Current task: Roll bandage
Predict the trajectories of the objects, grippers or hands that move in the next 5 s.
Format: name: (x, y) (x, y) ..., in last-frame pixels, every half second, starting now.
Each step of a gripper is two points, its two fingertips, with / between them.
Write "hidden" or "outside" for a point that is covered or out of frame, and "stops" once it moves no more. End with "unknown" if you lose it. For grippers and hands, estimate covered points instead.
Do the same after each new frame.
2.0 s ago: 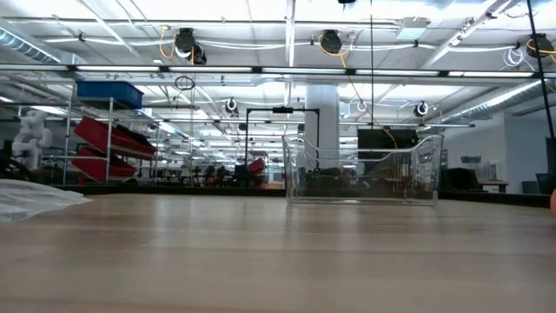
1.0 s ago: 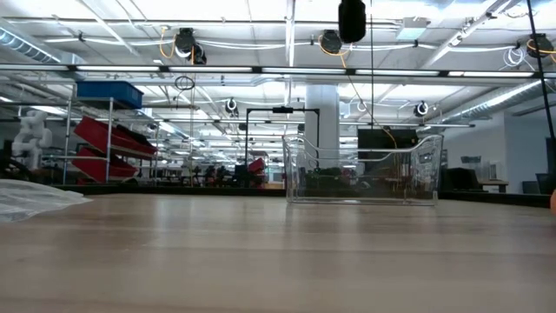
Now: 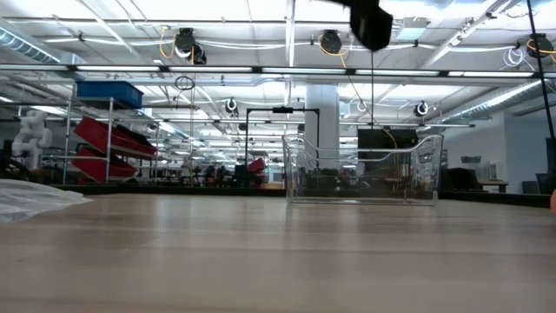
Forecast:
robot's right gripper: outside outside (352, 19)/(354, 6) outside outside outside outside outside outside outside outside

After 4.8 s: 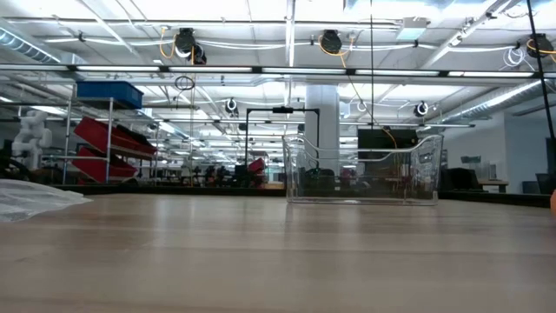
pink bandage roll: hidden hidden hidden hidden (268, 2) (256, 59) (241, 132) (266, 188) (274, 195) stops
robot's left gripper: outside outside outside outside outside (232, 9)/(231, 8) (210, 117)/(209, 117) (241, 185)/(240, 186) (245, 190)/(244, 192) (244, 190)/(240, 199) (242, 186)/(238, 199)
robot's right gripper: outside outside outside outside outside outside (350, 108)/(350, 108) (324, 109)/(324, 109) (295, 134)/(295, 134) (297, 147)/(297, 147) (298, 150)/(298, 150)

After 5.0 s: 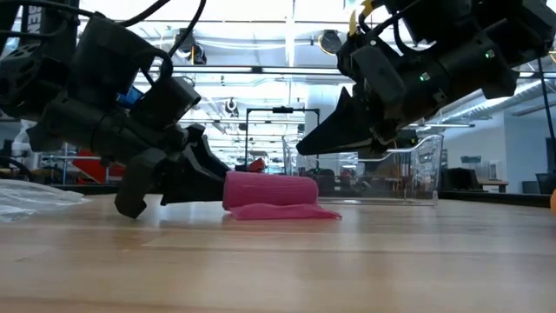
pink bandage roll: (273, 195) (264, 195) (266, 192) (269, 191) (273, 194) (271, 194) (266, 194) (262, 193) (262, 193) (263, 193) (272, 195)
robot's left gripper: (242, 186)/(238, 199) (233, 191)/(229, 202) (233, 193)/(231, 197) (228, 204)/(220, 215) (229, 203)/(221, 213) (229, 191)/(224, 196) (214, 208)/(214, 209) (212, 172)/(211, 172) (223, 159)/(223, 159) (229, 151)/(229, 151) (240, 157)/(240, 157)
robot's right gripper: (298, 150)/(298, 150) (291, 146)/(291, 146) (288, 145)/(288, 145) (288, 144)/(289, 146) (290, 149)/(291, 151) (294, 157)/(295, 158) (295, 158)/(296, 159) (305, 176)/(306, 177) (283, 193)/(284, 193) (292, 210)/(293, 210) (302, 218)/(303, 218)

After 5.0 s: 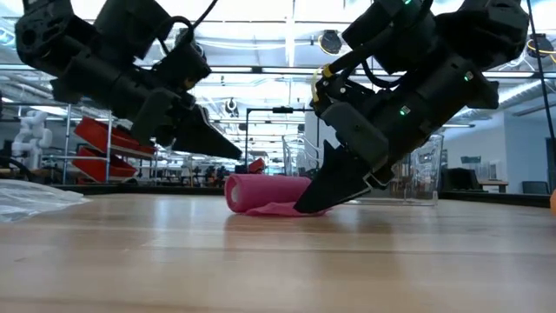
pink bandage roll: (272, 195) (275, 195) (275, 195) (280, 197) (290, 197) (297, 196) (299, 195) (304, 197) (308, 197) (311, 199) (312, 198)
robot's left gripper: (240, 157)/(240, 157) (255, 169)/(255, 169) (259, 166)/(259, 166) (265, 178)/(264, 178) (287, 193)/(287, 193) (289, 195)/(289, 195) (292, 190)/(292, 191) (293, 183)/(293, 183) (298, 162)/(298, 162) (290, 173)/(289, 173) (287, 173)/(287, 173)
robot's right gripper: (302, 218)/(303, 218) (317, 229)/(318, 229) (319, 232)/(320, 232) (319, 233)/(320, 233) (319, 233)/(320, 233) (337, 219)/(338, 220) (315, 143)/(316, 144) (319, 178)/(321, 179) (332, 179)/(333, 180) (343, 186)/(343, 187) (351, 165)/(351, 167)

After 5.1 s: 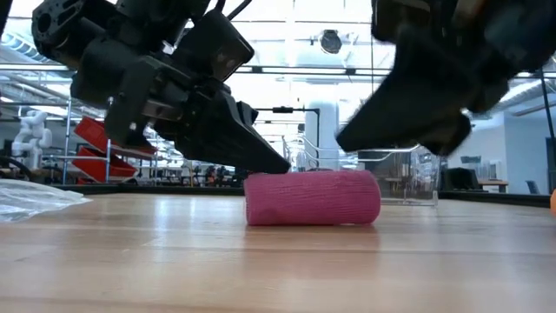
clear plastic zip bag: (28, 197) (28, 197) (28, 197) (28, 197) (30, 197) (33, 197) (54, 172) (63, 172) (63, 188) (63, 202) (60, 203)
stack of clear plastic bags: (30, 203) (30, 203) (30, 203) (30, 203) (32, 202) (35, 201) (56, 179) (66, 178) (68, 192) (69, 203) (69, 203)
robot's left gripper: (285, 171)/(285, 171) (252, 112)/(251, 111) (174, 65)/(173, 64) (41, 147)/(36, 145) (18, 196)/outside (17, 193)/(13, 194) (117, 98)/(117, 98) (69, 129)/(68, 129) (82, 126)/(74, 129) (76, 166)/(62, 174) (68, 191)/(52, 199)
robot's right gripper: (340, 144)/(341, 146) (285, 94)/(286, 96) (224, 49)/(232, 73) (185, 126)/(198, 138) (199, 159)/(208, 164) (198, 157)/(207, 162) (222, 87)/(228, 104) (225, 78)/(231, 98) stops

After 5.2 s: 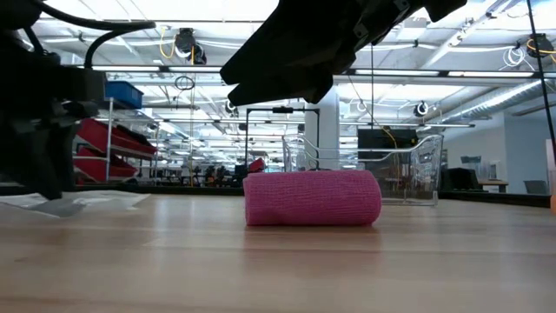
clear plastic zip bag: (59, 204) (56, 202) (68, 158) (137, 155) (152, 152) (154, 151) (158, 130) (193, 139) (211, 134) (225, 140) (256, 153)
robot's left gripper: (69, 192)/(55, 199) (66, 193)/(65, 193) (125, 108)/(124, 108) (192, 87)/(192, 87) (196, 86)/(196, 86) (196, 86)/(196, 86) (220, 65)/(220, 65) (215, 53)/(215, 53) (231, 46)/(231, 46) (270, 45)/(274, 45) (268, 121)/(269, 121)
robot's right gripper: (225, 78)/(231, 99) (225, 79)/(231, 99) (242, 73)/(254, 84) (229, 84)/(244, 96) (218, 81)/(228, 90) (212, 95)/(221, 102) (207, 91)/(213, 97) (252, 134)/(252, 134) (274, 115)/(274, 115) (289, 125)/(289, 125) (289, 122)/(289, 122)

